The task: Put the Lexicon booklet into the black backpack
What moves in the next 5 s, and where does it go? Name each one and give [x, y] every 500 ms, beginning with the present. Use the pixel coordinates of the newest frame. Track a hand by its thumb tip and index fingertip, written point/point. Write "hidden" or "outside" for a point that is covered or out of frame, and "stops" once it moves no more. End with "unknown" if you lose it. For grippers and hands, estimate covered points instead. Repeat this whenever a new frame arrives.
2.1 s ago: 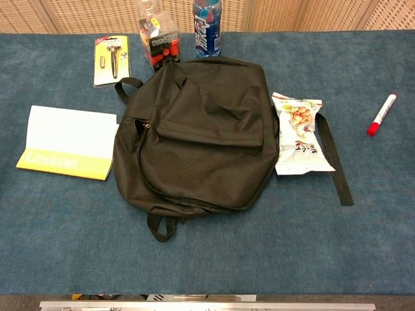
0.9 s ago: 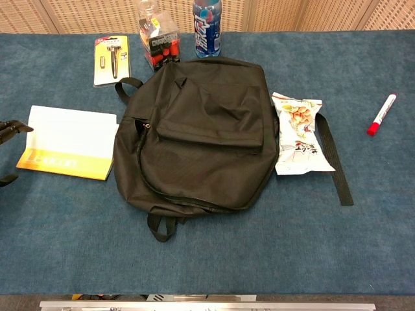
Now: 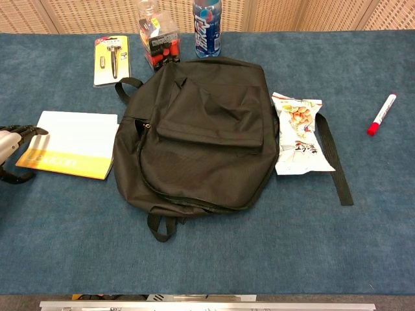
white and yellow Lexicon booklet: [71, 144] [71, 144] [73, 139] [74, 133] [71, 131] [65, 132] [61, 126] [56, 122] [51, 121] [48, 113] [50, 104]
left robot hand: [34, 172]/[47, 133] [39, 169]/[51, 130] [46, 162]/[55, 130] [50, 153]/[54, 135] [47, 150]/[44, 142] [38, 150]/[36, 144] [38, 146]/[35, 141] [34, 139]/[30, 133] [29, 133]/[24, 124] [28, 121]/[23, 113] [25, 109]/[17, 101]

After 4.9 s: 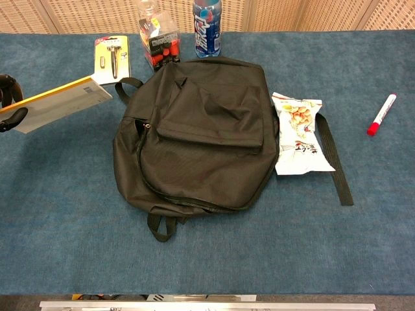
white and yellow Lexicon booklet: [51, 106] [49, 98] [41, 98] [37, 103] [34, 103] [32, 102] [30, 100] [30, 98] [39, 102] [61, 115] [86, 121]
black backpack: [196, 138] [196, 138] [196, 138] [196, 138] [196, 138] [196, 138] [195, 138] [194, 138] [192, 136] [190, 132] [184, 124]
left robot hand: [27, 110]/[19, 102] [16, 105]/[9, 96] outside outside outside outside outside outside outside [14, 121]/[8, 111] [56, 130]/[51, 120]
right robot hand: outside [409, 129]/[397, 68] [336, 158]/[311, 106] [275, 183]/[244, 137] [233, 202]/[201, 160] [213, 213]/[179, 173] [207, 193]/[182, 166] [210, 145]/[196, 132] [204, 95]/[196, 87] [185, 60]/[184, 47] [165, 44]/[163, 29]

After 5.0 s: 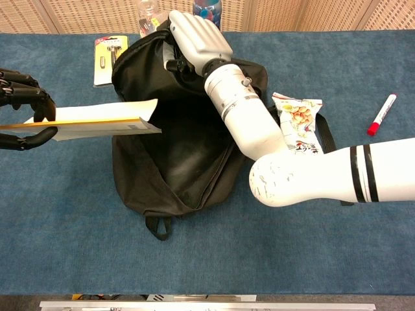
white and yellow Lexicon booklet: [86, 121] [104, 123] [130, 128] [138, 129] [150, 132] [160, 133] [165, 131] [163, 128] [156, 128] [153, 132] [150, 147]
black backpack: [184, 124] [174, 117] [163, 112] [159, 110] [157, 108] [156, 108] [157, 108] [159, 109] [160, 110] [163, 113] [165, 119]
left robot hand: [56, 130]/[51, 120] [82, 130]/[79, 121] [110, 137]/[107, 128] [114, 136]/[112, 127] [126, 144]/[123, 135] [138, 145]/[136, 136] [147, 139]/[144, 131] [146, 134]/[144, 116] [129, 143]/[132, 102] [98, 155]/[115, 108] [80, 154]/[100, 112]
right robot hand: [165, 44]/[163, 29] [142, 34]/[135, 21] [123, 27]/[117, 12] [110, 22]/[103, 7] [107, 19]/[99, 4] [106, 18]/[99, 3] [107, 18]/[100, 3] [110, 20]/[103, 5] [117, 22]/[110, 8] [126, 29]/[119, 13] [137, 34]/[129, 19]

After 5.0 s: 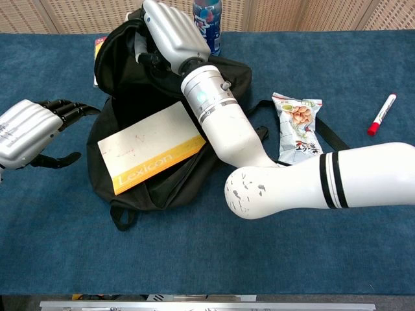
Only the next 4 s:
black backpack: [165, 119] [169, 130] [171, 133] stops
left robot hand: [80, 154]/[100, 112] [57, 147]/[73, 102] [40, 143]/[52, 95] [29, 140]/[40, 89] [20, 134]/[28, 82] [8, 126]/[13, 72] outside outside outside
right robot hand: [137, 34]/[129, 19] [149, 60]/[139, 44] [138, 111]/[123, 67] [134, 108]/[110, 26] [144, 92]/[122, 9] [243, 90]/[225, 25] [351, 97]/[344, 43] [390, 97]/[388, 45] outside

